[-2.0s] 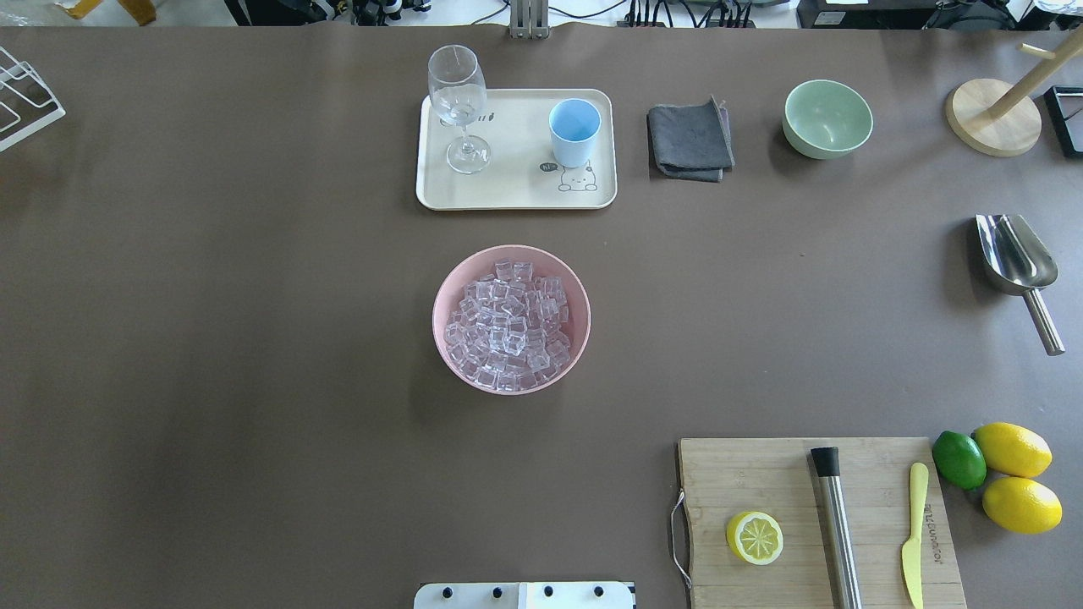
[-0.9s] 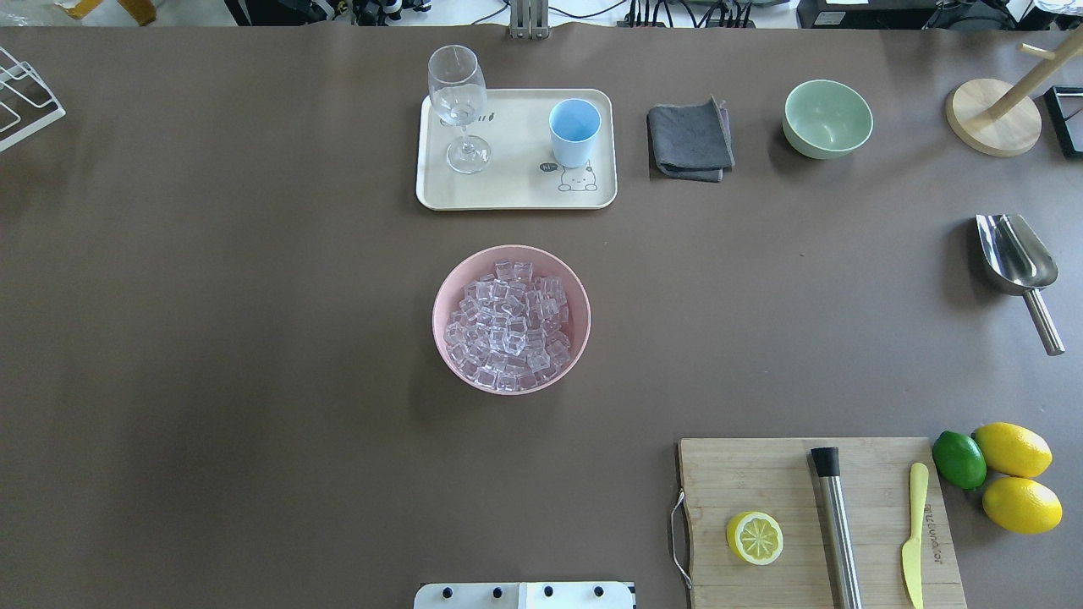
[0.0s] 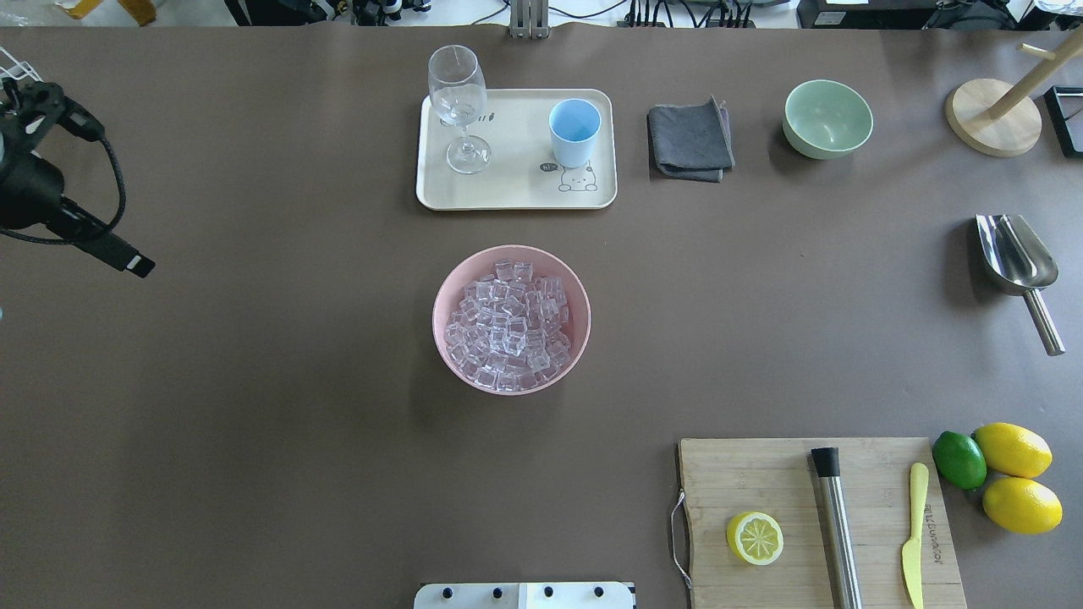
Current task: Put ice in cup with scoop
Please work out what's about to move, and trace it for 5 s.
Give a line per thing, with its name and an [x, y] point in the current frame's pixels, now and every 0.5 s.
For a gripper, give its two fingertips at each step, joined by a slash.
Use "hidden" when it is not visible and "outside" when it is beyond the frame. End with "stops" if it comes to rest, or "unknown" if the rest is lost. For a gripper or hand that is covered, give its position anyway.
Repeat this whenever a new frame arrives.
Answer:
metal scoop: [1019, 269] [1019, 269] [1019, 269] [1019, 269] [1019, 269] [1019, 269] [1020, 268] [1018, 261] [1005, 237] [974, 215] [915, 196]
left gripper: [152, 264]/[144, 276] [229, 297]/[221, 309] [262, 307]/[257, 326] [304, 271]/[311, 335] [337, 272]/[338, 339] [369, 273]/[366, 343] [392, 275]/[385, 346] [399, 278]/[392, 349] [416, 286]/[409, 356] [427, 292]/[420, 361] [427, 293]/[423, 361]
right gripper: outside [1061, 286]/[1064, 299] [1042, 303]/[1049, 314] [1020, 323]/[1044, 318] [1022, 330]/[1047, 328] [1023, 336]/[1051, 337] [1025, 339]/[1053, 343] [1030, 334]/[1056, 337] [1039, 316]/[1064, 315] [1030, 291]/[1057, 288] [995, 257]/[1023, 254]

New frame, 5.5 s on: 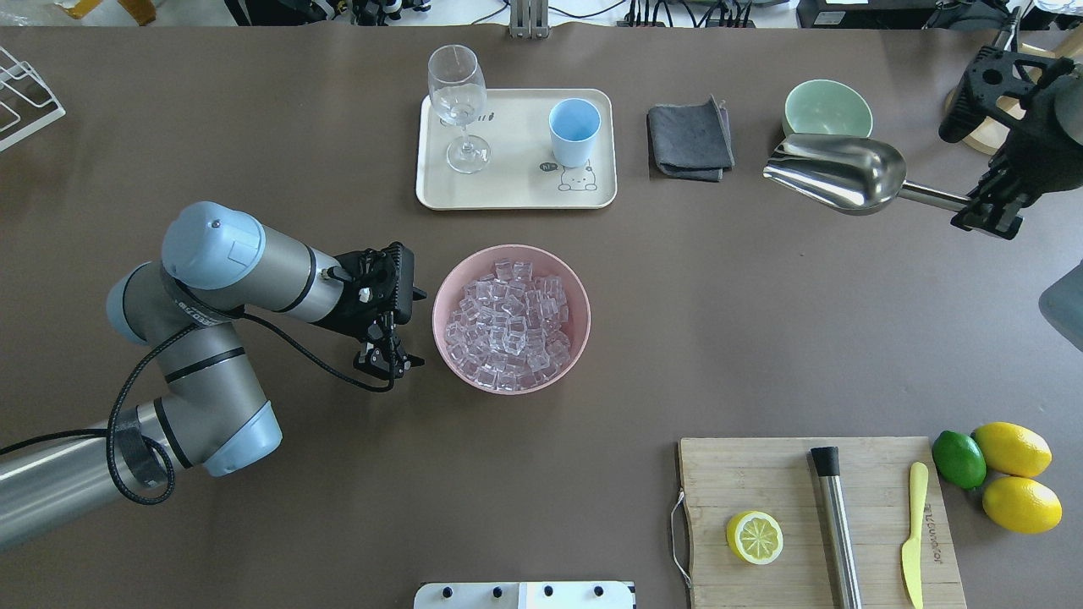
metal scoop: [855, 178] [810, 186] [740, 231] [703, 262] [680, 281] [656, 299] [634, 310] [616, 310] [584, 312] [560, 313] [545, 315]
right gripper: [958, 222]/[988, 218] [918, 220]/[946, 218] [853, 254]/[879, 252] [815, 280]/[838, 278] [781, 292]/[801, 290] [748, 299]/[766, 294] [714, 306]/[730, 300] [684, 310]/[699, 301] [646, 316]/[662, 306] [621, 323]/[637, 312] [611, 327]/[626, 315]

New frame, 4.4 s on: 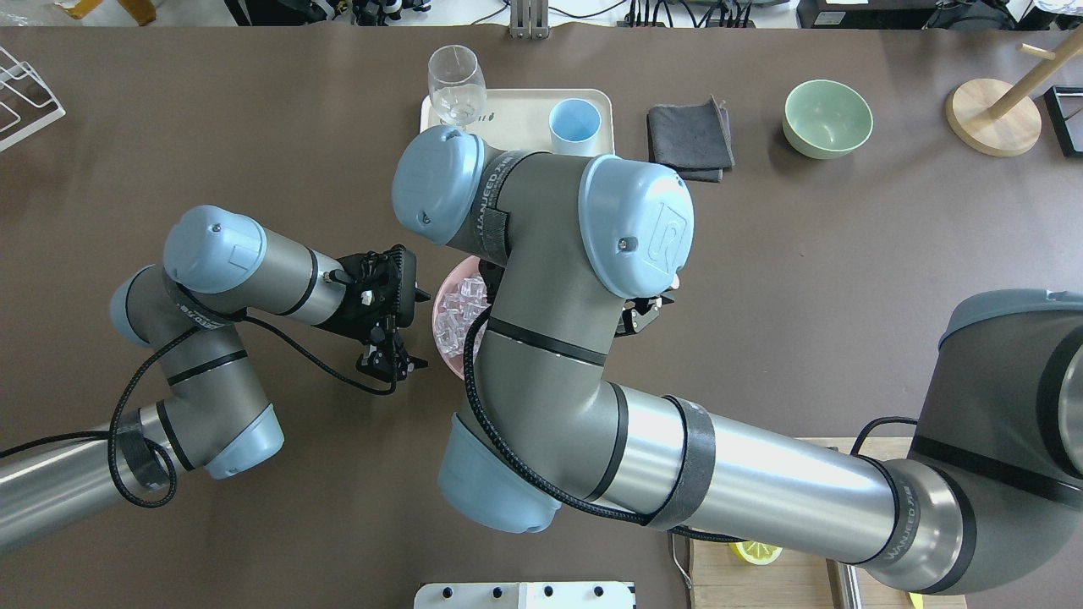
metal scoop: [562, 313] [546, 315] [543, 317] [545, 318] [543, 317] [540, 317] [538, 320] [536, 325] [542, 314] [562, 274] [582, 232]
portion of clear ice cubes: hidden hidden [492, 319] [489, 318] [489, 317] [489, 317] [489, 319] [487, 325] [498, 314] [525, 275] [553, 234]
right gripper: [623, 323]/[638, 311] [612, 326]/[627, 314] [617, 328]/[634, 317] [623, 328]/[640, 318] [622, 328]/[639, 319] [620, 330]/[637, 323] [618, 336]/[636, 331] [619, 342]/[637, 339] [627, 332]/[644, 329] [652, 298]/[670, 297] [676, 264]/[694, 264]

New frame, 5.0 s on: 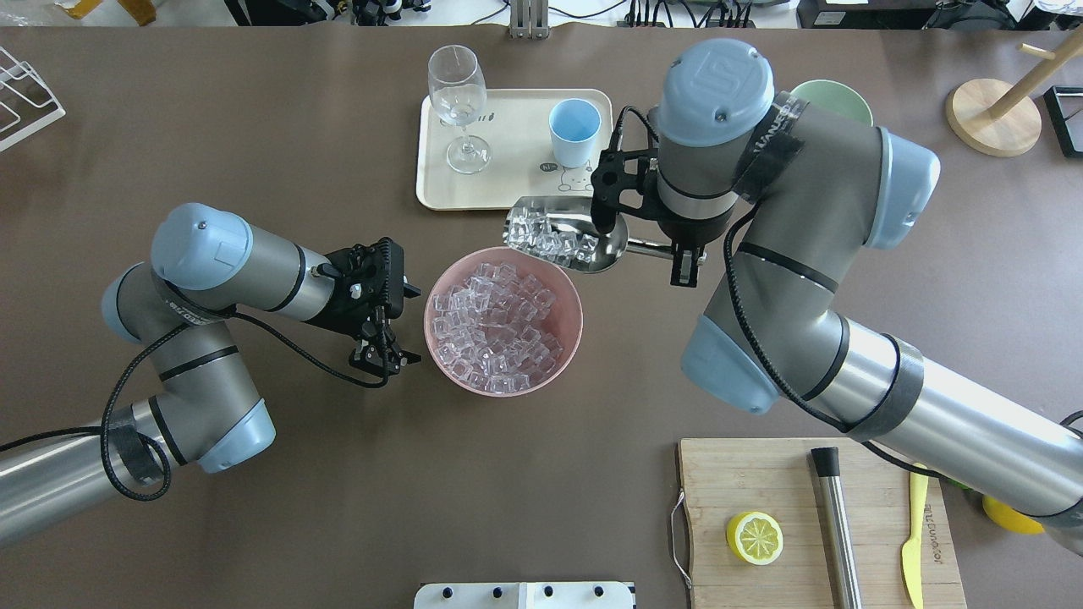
metal scoop: [580, 235] [621, 164] [635, 117] hidden hidden hidden hidden hidden hidden hidden hidden
portion of clear ice cubes: [552, 237] [599, 158] [615, 110] hidden hidden hidden hidden hidden hidden hidden hidden
left gripper: [421, 293]/[421, 359] [418, 290]/[417, 355] [371, 292]/[367, 361] [318, 264]/[317, 331] [264, 230]/[268, 293] [209, 197]/[219, 256] outside outside outside outside outside
right gripper: [675, 266]/[694, 266] [694, 218]/[713, 215] [681, 177]/[700, 171] [679, 163]/[697, 155] [680, 154]/[697, 145] [680, 145]/[697, 135] [686, 133]/[703, 123] [690, 130]/[707, 120] [693, 130]/[710, 120] [696, 132]/[713, 122] [700, 137]/[717, 127]

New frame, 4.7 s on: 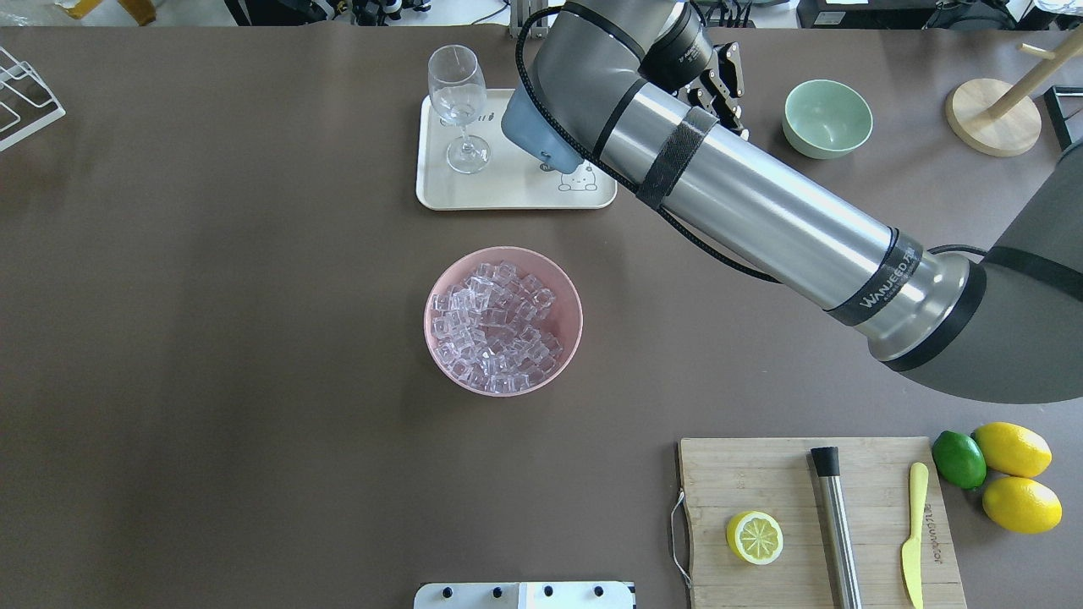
metal scoop: hidden hidden hidden [825, 156] [951, 203] [989, 241] [997, 256] [997, 279] stops
right gripper: [697, 134]/[714, 124] [702, 139]/[719, 129] [724, 152]/[741, 142] [876, 226]/[898, 216] [977, 286]/[1001, 279] [1008, 324]/[1034, 320] [1015, 336]/[1039, 336] [1012, 323]/[1022, 347] [992, 304]/[997, 330] [1034, 291]/[1042, 301] outside

